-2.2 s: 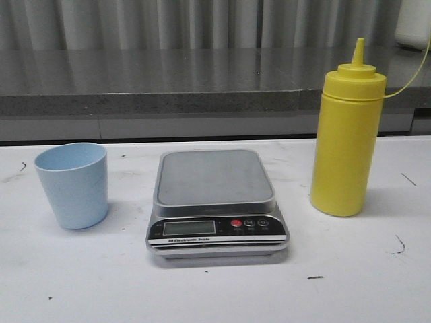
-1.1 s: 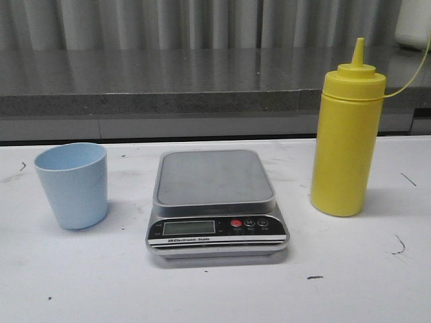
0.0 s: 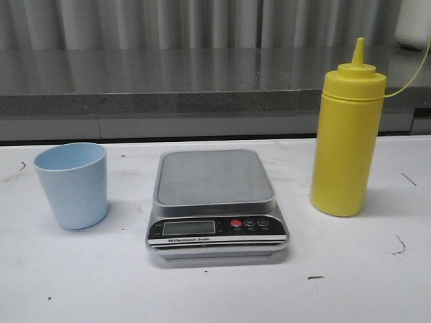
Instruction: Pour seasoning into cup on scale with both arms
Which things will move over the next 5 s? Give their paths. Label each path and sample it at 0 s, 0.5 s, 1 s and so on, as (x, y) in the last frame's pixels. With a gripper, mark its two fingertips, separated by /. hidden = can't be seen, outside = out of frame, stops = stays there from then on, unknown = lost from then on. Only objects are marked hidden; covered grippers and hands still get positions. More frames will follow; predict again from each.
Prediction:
light blue cup: (73, 185) (73, 185) (73, 185) (73, 185) (73, 185) (76, 174) (116, 126) (195, 133) (199, 136) (203, 139) (205, 141)
robot's left gripper: outside outside outside (64, 112)/(114, 119) (91, 184)/(130, 195) (105, 191)/(108, 192) (147, 123)/(149, 124) (227, 146)/(229, 146) (220, 125)/(248, 133) (200, 60)/(227, 65) (3, 72)/(4, 72)

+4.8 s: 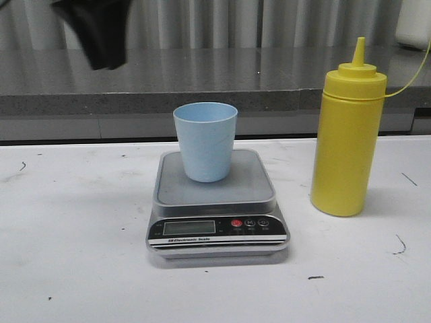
robot's left gripper: (100, 66)/(105, 67) outside outside stops
robot's right gripper: outside outside outside outside outside outside outside (329, 173)/(377, 167) (311, 156)/(356, 155) (305, 159)/(348, 158) (306, 154)/(343, 153)

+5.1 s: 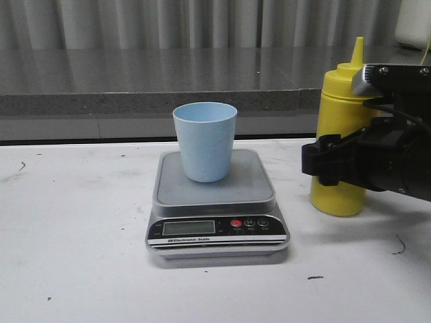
yellow squeeze bottle: (346, 138) (320, 73) (288, 29) (276, 13) (269, 13) (272, 14) (297, 45) (325, 73) (337, 91) (337, 111) (335, 119)
robot's right gripper: (306, 154)/(343, 152) (288, 97)/(319, 74) (283, 49)/(292, 8) (276, 28)/outside (272, 29)/outside (270, 30)/outside (280, 63)/(297, 27) (294, 105)/(329, 95) (300, 101)/(336, 101) (299, 128)/(335, 126) (297, 134)/(332, 130)

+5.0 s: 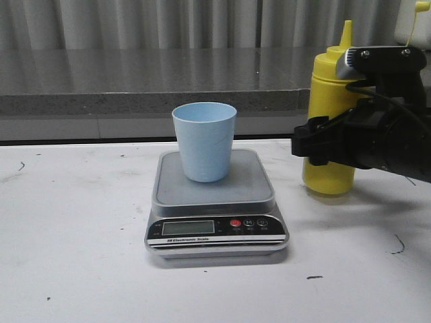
yellow squeeze bottle: (335, 118) (341, 133) stops
robot's right gripper: (297, 134)/(332, 130) (297, 140)/(339, 136) (304, 159)/(351, 153) (350, 226)/(397, 225) (401, 166)/(402, 166) outside outside outside stops

